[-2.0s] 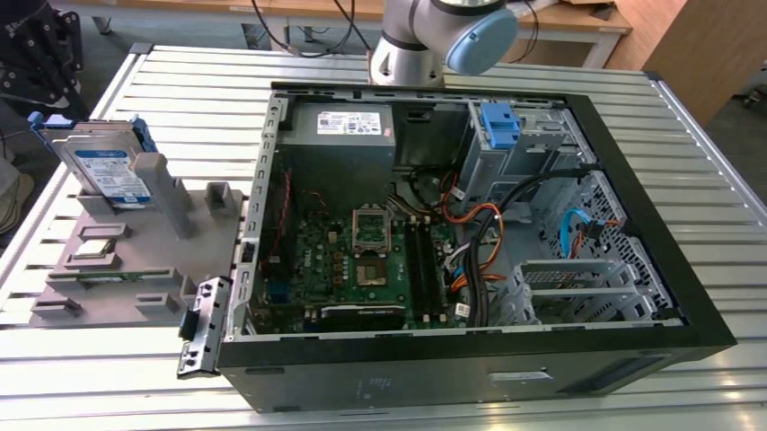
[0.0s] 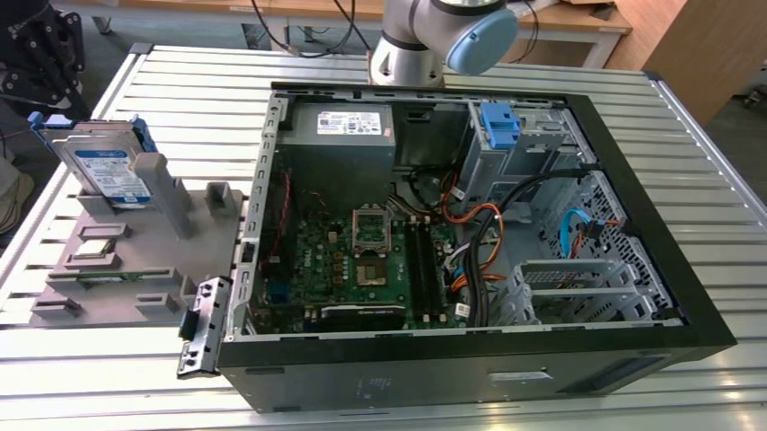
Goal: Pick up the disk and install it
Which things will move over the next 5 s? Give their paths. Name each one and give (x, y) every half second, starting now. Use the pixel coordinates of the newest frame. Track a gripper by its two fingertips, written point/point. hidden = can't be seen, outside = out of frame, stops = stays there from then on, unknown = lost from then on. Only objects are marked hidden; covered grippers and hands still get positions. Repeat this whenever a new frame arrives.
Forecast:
gripper: (83, 125)/(83, 125) (83, 125)/(83, 125) (83, 125)/(83, 125) (87, 119)/(78, 131) (91, 112)/(73, 136) (93, 106)/(68, 140) (94, 108)/(70, 142) (96, 112)/(72, 145) (99, 117)/(76, 150) (101, 120)/(79, 154) (101, 122)/(80, 156)

